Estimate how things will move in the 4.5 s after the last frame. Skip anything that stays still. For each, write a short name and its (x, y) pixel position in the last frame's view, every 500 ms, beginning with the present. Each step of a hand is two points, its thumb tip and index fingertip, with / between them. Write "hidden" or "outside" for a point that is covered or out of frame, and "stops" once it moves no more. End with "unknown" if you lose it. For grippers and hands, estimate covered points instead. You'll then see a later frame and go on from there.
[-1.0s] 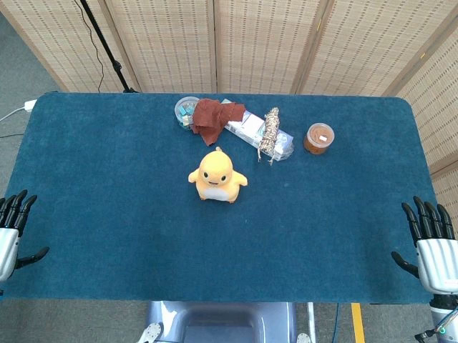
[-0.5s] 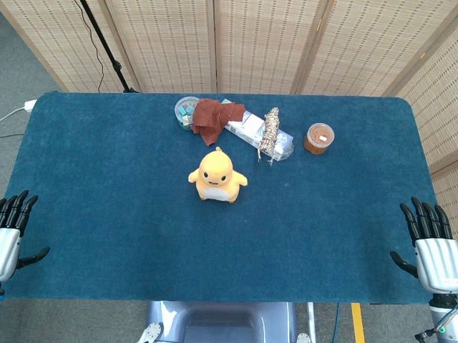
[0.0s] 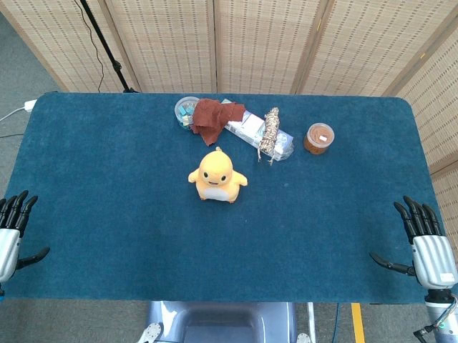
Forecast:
left robot hand: (49, 249)/(37, 197) (47, 247)/(33, 195) (46, 244)/(31, 192) (43, 242)/(25, 190) (35, 241)/(12, 189) (31, 242)/(6, 191) stops
right robot hand: (371, 254)/(395, 203) (376, 247)/(411, 203) (336, 221)/(365, 171) (277, 196)/(291, 143) (224, 182)/(233, 132) (193, 178)/(201, 131) (189, 177)/(198, 132) (187, 178)/(196, 135) (188, 179)/(198, 137) (186, 177)/(195, 132)

